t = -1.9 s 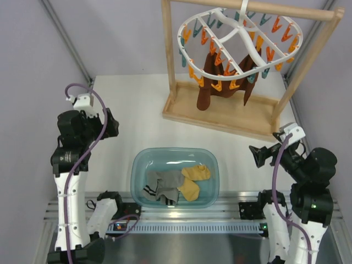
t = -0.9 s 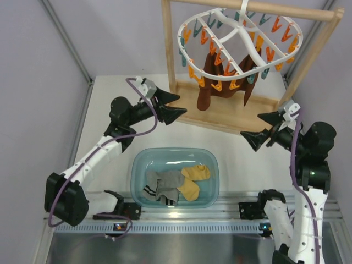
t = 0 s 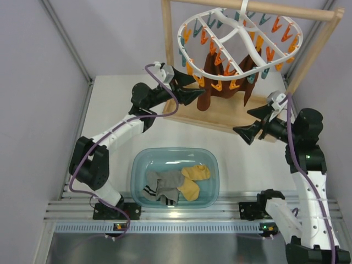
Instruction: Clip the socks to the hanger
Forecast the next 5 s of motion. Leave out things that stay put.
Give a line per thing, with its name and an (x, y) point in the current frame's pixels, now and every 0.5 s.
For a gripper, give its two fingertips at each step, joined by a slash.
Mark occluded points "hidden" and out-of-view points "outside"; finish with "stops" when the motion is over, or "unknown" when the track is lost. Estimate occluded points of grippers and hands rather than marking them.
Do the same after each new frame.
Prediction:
white round clip hanger: (240, 45) (240, 46) (237, 45) (234, 44) (233, 43) (231, 41) (228, 40) (226, 40) (225, 38) (226, 38) (227, 37)
brown sock: (210, 81) (210, 81) (208, 82) (207, 81) (207, 80) (206, 78) (205, 77) (206, 75) (204, 77) (205, 75) (206, 74)
brown sock: (246, 78) (246, 78) (244, 78) (242, 78) (242, 77) (240, 75) (239, 74) stops
robot's left gripper: (199, 78)/(204, 89) (201, 83)/(202, 85) (195, 83)/(196, 85) (194, 84)/(195, 86) (194, 86)/(195, 88) (192, 86)/(194, 88) (191, 85)/(193, 87) (191, 87)/(193, 89) (192, 87)/(194, 89) (184, 101)/(192, 112) (154, 142)/(156, 156)
robot's right gripper: (233, 127)/(247, 111) (223, 119)/(234, 104) (205, 96)/(216, 88) (194, 88)/(206, 82) (186, 87)/(200, 83) (185, 80)/(197, 78) (184, 77)/(196, 76) (187, 78)/(194, 77) (190, 75)/(193, 74) (192, 73)/(195, 73) (194, 73)/(196, 73)

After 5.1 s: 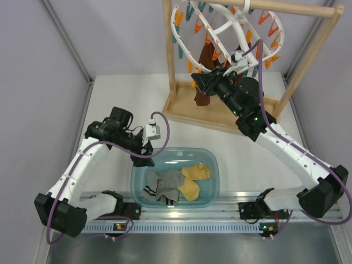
yellow sock: (196, 173) (196, 173) (196, 173) (196, 173) (198, 170) (198, 155) (189, 120) (195, 107) (197, 97) stops
brown sock: (239, 71) (240, 71) (241, 70) (241, 69) (242, 69) (242, 69) (240, 68) (238, 67) (235, 66) stops
robot's left gripper: (153, 151)/(155, 165) (190, 159)/(191, 174) (193, 158)/(197, 170) (194, 161)/(199, 174) (197, 168)/(198, 171) (198, 155)/(198, 155) (185, 117)/(185, 117) (190, 106)/(190, 106) (194, 96)/(194, 96) (196, 93)/(196, 93) (196, 96)/(196, 96)

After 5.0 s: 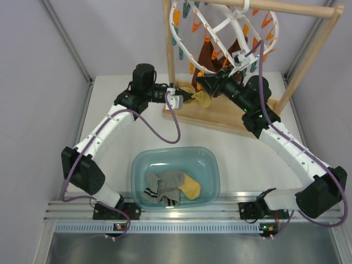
yellow sock: (197, 97) (199, 96) (200, 96) (203, 98) (203, 96) (201, 93) (199, 90) (196, 91) (194, 92) (192, 89) (191, 87)
white round clip hanger: (224, 35) (223, 35) (222, 34) (218, 33) (217, 33) (217, 33) (217, 33) (221, 34) (226, 36) (231, 38) (235, 40)
brown sock: (234, 65) (233, 65) (233, 64) (230, 64) (229, 63) (229, 63) (229, 63) (233, 64) (238, 66) (242, 69) (245, 71)
robot's left gripper: (196, 96)/(196, 96) (198, 95)/(198, 95) (200, 95)/(200, 95) (202, 96)/(202, 96) (202, 93)/(202, 93) (202, 91)/(202, 91) (199, 88)/(199, 88) (198, 88)/(198, 88) (197, 86)/(197, 88) (190, 93)/(189, 103) (184, 108)/(187, 120)
robot's right gripper: (197, 77)/(199, 76) (197, 78)/(199, 77) (199, 77)/(201, 76) (198, 78)/(199, 77) (199, 78)/(201, 77) (199, 78)/(201, 77) (199, 78)/(201, 77) (199, 78)/(202, 76) (195, 83)/(201, 78) (198, 86)/(203, 82) (200, 104)/(204, 98)

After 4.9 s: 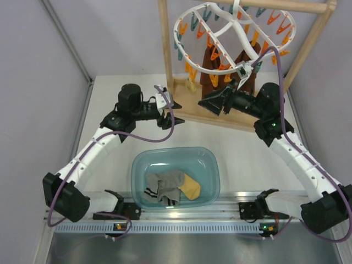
yellow sock: (191, 86) (190, 88) (190, 86) hidden hidden hidden (200, 86) hidden hidden hidden hidden
white round clip hanger: (235, 40) (235, 39) (235, 39) (235, 39) (234, 40) (231, 40) (237, 39) (237, 37) (236, 37) (228, 39) (227, 39)
brown sock: (210, 75) (209, 75) (209, 75) (208, 76) (208, 76) (208, 77) (209, 74) (205, 74) (207, 70) (201, 76) (201, 77)
brown sock: (245, 71) (245, 71) (244, 70) (243, 71) (243, 71) (241, 71) (245, 70) (244, 76) (244, 75) (236, 75) (236, 74)
robot's left gripper: (182, 107)/(185, 120) (199, 94)/(205, 104) (210, 78)/(220, 90) (213, 78)/(220, 84) (213, 80)/(216, 83) (212, 84)/(215, 88) (203, 88)/(214, 101) (200, 69)/(210, 78) (203, 71)/(206, 74) (205, 76)/(207, 79) (204, 76)/(207, 79)
robot's right gripper: (199, 101)/(204, 96) (217, 102)/(224, 94) (218, 95)/(226, 90) (219, 87)/(227, 83) (216, 83)/(224, 81) (217, 80)/(225, 78) (216, 79)/(223, 77) (215, 78)/(222, 76) (216, 77)/(222, 75) (211, 80)/(218, 77) (205, 81)/(212, 77)

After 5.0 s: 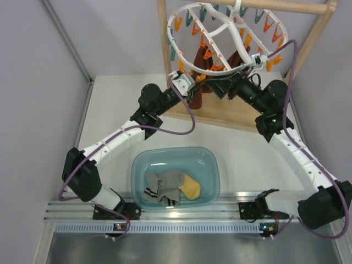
white round clip hanger: (228, 40) (223, 38) (224, 38) (230, 39) (236, 41) (234, 40) (231, 39) (232, 39) stops
brown sock: (236, 74) (234, 75) (235, 74) (240, 73) (244, 75) (241, 74) (238, 73) (241, 74) stops
robot's left gripper: (204, 76)/(207, 79) (204, 75)/(206, 78) (204, 76)/(206, 79) (207, 76)/(208, 79) (208, 77)/(209, 80) (207, 78)/(209, 81) (207, 99)/(211, 114) (182, 99)/(188, 111) (166, 141)/(166, 154) (191, 180)/(184, 191) (200, 185)/(196, 192)
robot's right gripper: (205, 81)/(213, 77) (197, 82)/(205, 78) (196, 79)/(205, 75) (198, 76)/(208, 72) (198, 76)/(206, 72) (200, 73)/(201, 73) (201, 72)/(202, 71) (201, 72)/(202, 72) (202, 74)/(203, 74) stops

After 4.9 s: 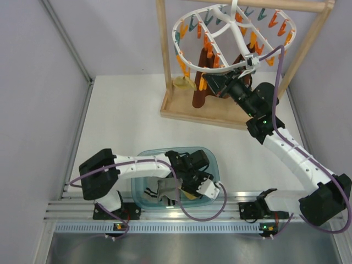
yellow sock: (184, 84) (189, 85) (191, 86) (186, 85) (187, 85) (188, 85) stops
yellow sock: (189, 188) (198, 184) (199, 171) (199, 177) (197, 174) (197, 173) (197, 173) (197, 174) hidden (201, 128) (196, 100)
robot's left gripper: (201, 184)/(195, 193) (206, 179)/(206, 179) (201, 165)/(201, 165) (203, 173)/(203, 173) (198, 161)/(199, 163) (196, 164)/(195, 175) (197, 179)/(193, 190) (196, 183)/(193, 192) (204, 179)/(204, 179) (202, 135)/(202, 135) (200, 100)/(200, 100)

